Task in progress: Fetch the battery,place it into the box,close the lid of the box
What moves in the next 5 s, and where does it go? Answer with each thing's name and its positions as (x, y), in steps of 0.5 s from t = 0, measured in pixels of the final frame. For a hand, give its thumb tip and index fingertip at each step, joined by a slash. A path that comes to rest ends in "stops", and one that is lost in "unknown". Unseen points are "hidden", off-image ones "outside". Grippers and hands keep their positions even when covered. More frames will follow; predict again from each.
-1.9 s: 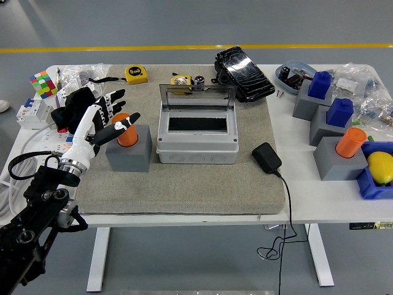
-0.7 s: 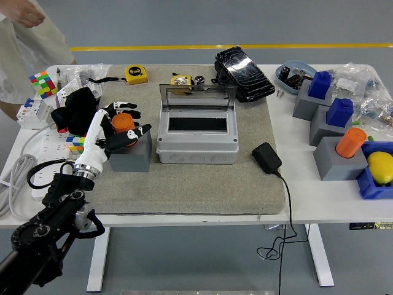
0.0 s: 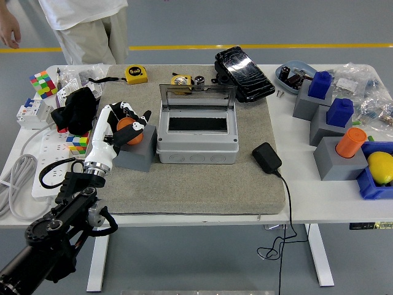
white and black robot hand: (150, 111)/(138, 119) (141, 104)/(131, 116) (140, 100)/(130, 112) (145, 99)/(134, 109) (148, 101)/(136, 111) (152, 103)/(138, 111) (157, 111)/(142, 93) (158, 114)/(144, 97) (158, 115)/(146, 103) (153, 106)/(143, 109) (149, 101)/(142, 111)
human hand on the left: (18, 41)/(17, 48) (74, 51)/(76, 58) (105, 34)/(104, 38) (113, 39)/(111, 44) (115, 45)/(113, 50) stops
human hand on the right: outside (193, 22)/(194, 28) (217, 62)/(231, 71) (220, 75)/(237, 83) (219, 76)/(236, 85) (217, 77)/(237, 88) stops

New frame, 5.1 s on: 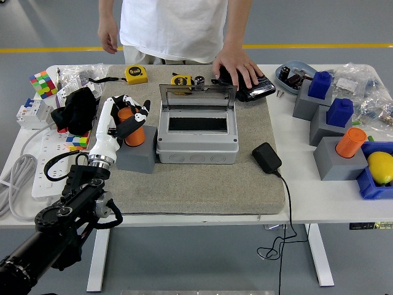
orange cylindrical battery: (131, 127) (158, 109) (211, 117) (206, 121) (202, 122) (204, 124) hidden (193, 125) (190, 125) (190, 125) (202, 125)
white and black robot hand: (148, 101)/(141, 111) (189, 95)/(177, 101) (238, 127)/(232, 110) (229, 134)/(226, 116) (223, 135)/(222, 116) (226, 138)/(229, 115) (242, 147)/(249, 105) (252, 137)/(253, 100) (207, 138)/(201, 110) (189, 146)/(182, 119) (209, 155)/(203, 128)
human hand on the left: (116, 47)/(114, 53) (112, 44)/(110, 49) (127, 31)/(124, 36) (127, 26)/(124, 31) (128, 25)/(125, 29) (130, 23)/(127, 28) (130, 25)/(127, 30) stops
human hand on the right: (217, 78)/(236, 90) (214, 76)/(236, 90) (223, 92)/(246, 117) (223, 98)/(240, 120) stops

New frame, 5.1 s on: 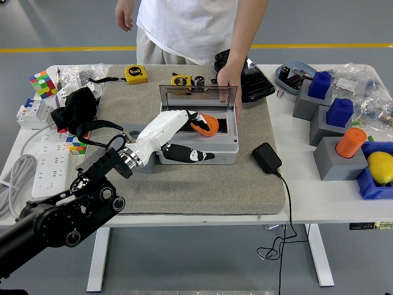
transparent hinged box lid: (198, 97) (198, 97) (198, 97) (198, 97) (198, 99) (198, 105) (199, 113) (199, 117) (197, 123) stops
white and black robot hand: (214, 156)/(209, 130) (253, 162)/(248, 135) (249, 129)/(243, 101) (229, 111)/(220, 77) (219, 119)/(214, 85) (217, 130)/(212, 96) (219, 140)/(215, 106) (220, 146)/(216, 112) (219, 135)/(213, 103) (175, 94)/(163, 69) (127, 82)/(112, 65)
human hand on the left: (131, 26)/(129, 31) (131, 26)/(128, 31) (131, 26)/(128, 31) (131, 27)/(128, 32) (131, 28)/(129, 33) (133, 28)/(130, 32) (136, 26)/(134, 31) (139, 25)/(136, 29) (139, 25)/(136, 29) (123, 20)/(122, 26) outside

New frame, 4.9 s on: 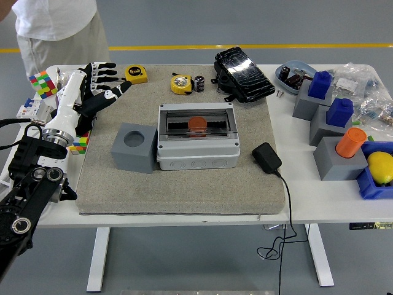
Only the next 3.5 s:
white and black robot hand: (131, 83)/(115, 65) (112, 79)/(96, 65) (111, 92)/(96, 77) (113, 114)/(98, 99) (112, 133)/(98, 119) (107, 154)/(93, 142) (101, 148)/(85, 136) (94, 136)/(78, 125)

